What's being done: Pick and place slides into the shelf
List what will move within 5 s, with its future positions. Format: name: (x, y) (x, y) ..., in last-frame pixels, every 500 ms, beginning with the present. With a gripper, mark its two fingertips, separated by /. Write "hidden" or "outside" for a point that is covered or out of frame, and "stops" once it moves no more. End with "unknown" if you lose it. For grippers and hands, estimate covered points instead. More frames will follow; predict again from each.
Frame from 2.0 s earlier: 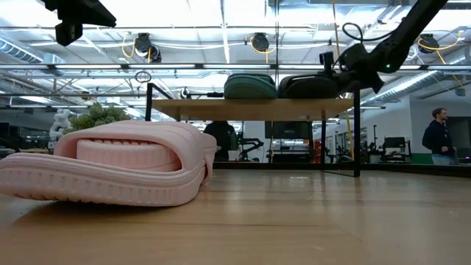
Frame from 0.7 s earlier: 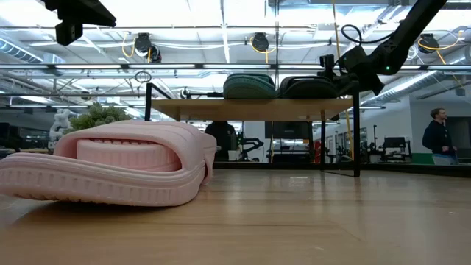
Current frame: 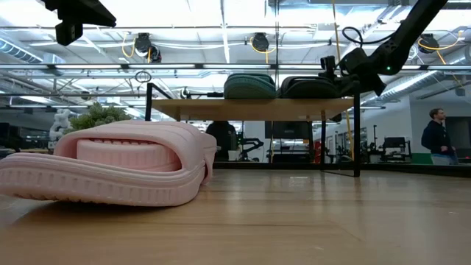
robot's left gripper: (115, 27)/(116, 25) (115, 27)/(116, 25) (115, 27)/(116, 25) (115, 27)/(115, 25) (114, 28)/(114, 26) (114, 28)/(114, 26) (117, 16)/(117, 14) (119, 42)/(120, 40) (122, 49)/(124, 46) (102, 60)/(105, 57) (101, 71)/(104, 67)
robot's right gripper: (300, 89)/(302, 100) (300, 89)/(302, 100) (301, 88)/(302, 99) (304, 89)/(306, 100) (304, 95)/(306, 105) (304, 53)/(303, 63) outside outside outside outside outside

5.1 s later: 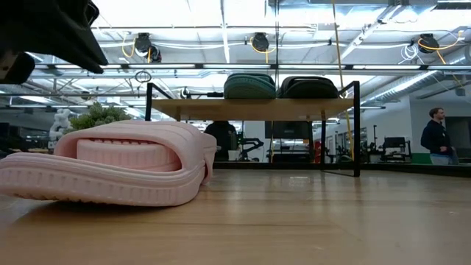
pair of pink slides: (115, 163) (115, 163) (115, 163) (115, 163) (116, 163) (120, 164) (124, 164) (127, 165) (129, 166) (125, 168) (122, 169)
robot's left gripper: (105, 73)/(108, 70) (111, 103)/(128, 87) (106, 130)/(137, 102) (125, 142)/(147, 109) (141, 145)/(161, 116) (147, 153)/(168, 126) (180, 167)/(197, 136) (176, 174)/(192, 148) (185, 169)/(188, 164) (177, 167)/(178, 167) (161, 161)/(161, 161)

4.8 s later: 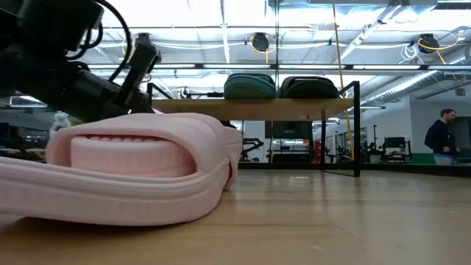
pair of pink slides: (123, 169) (122, 170) (120, 171) (120, 171) (120, 171) (121, 171) (128, 166) (134, 156) (133, 152) (130, 122) (139, 42)
robot's left gripper: (170, 161)/(170, 161) (154, 157)/(154, 156) (148, 167)/(163, 143) (147, 180)/(167, 152) (159, 182)/(178, 155) (165, 183)/(184, 156) (177, 182)/(191, 161) (185, 171)/(187, 167) (196, 139)/(198, 135) (196, 70)/(197, 66) (181, 26)/(181, 22)

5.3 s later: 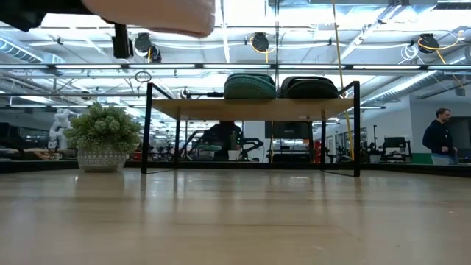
pair of pink slides: (147, 1) (166, 0) (186, 9) (190, 24) (192, 40) (193, 56) (192, 51) (189, 61) (191, 72) (190, 80) (190, 82)
robot's left gripper: (178, 1)/outside outside outside (204, 21)/(204, 19) (204, 45)/(204, 43) (206, 50)/(206, 48) (206, 48)/(206, 46) (201, 62)/(201, 60) (205, 73)/(205, 71) (204, 78)/(205, 76) (203, 81)/(204, 79)

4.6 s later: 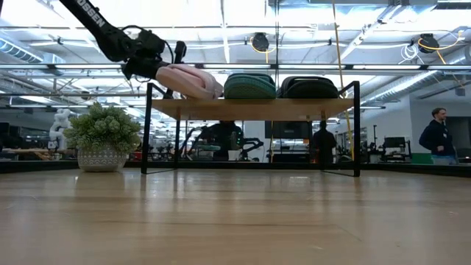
robot's left gripper: (204, 80)/(204, 78) (204, 80)/(204, 79) (203, 83)/(203, 82) (201, 86)/(202, 85) (203, 93)/(204, 91) (198, 96)/(199, 92) (199, 98)/(202, 90) (197, 100)/(201, 88) (185, 102)/(190, 90) (174, 42)/(175, 27) outside

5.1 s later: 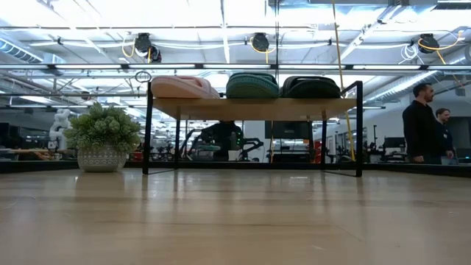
robot's left gripper: outside outside (70, 11)/outside (81, 17)/outside outside outside (97, 18)/outside (110, 58)/(93, 39) (115, 63)/(101, 47) (119, 65)/(107, 50) (118, 65)/(107, 50)

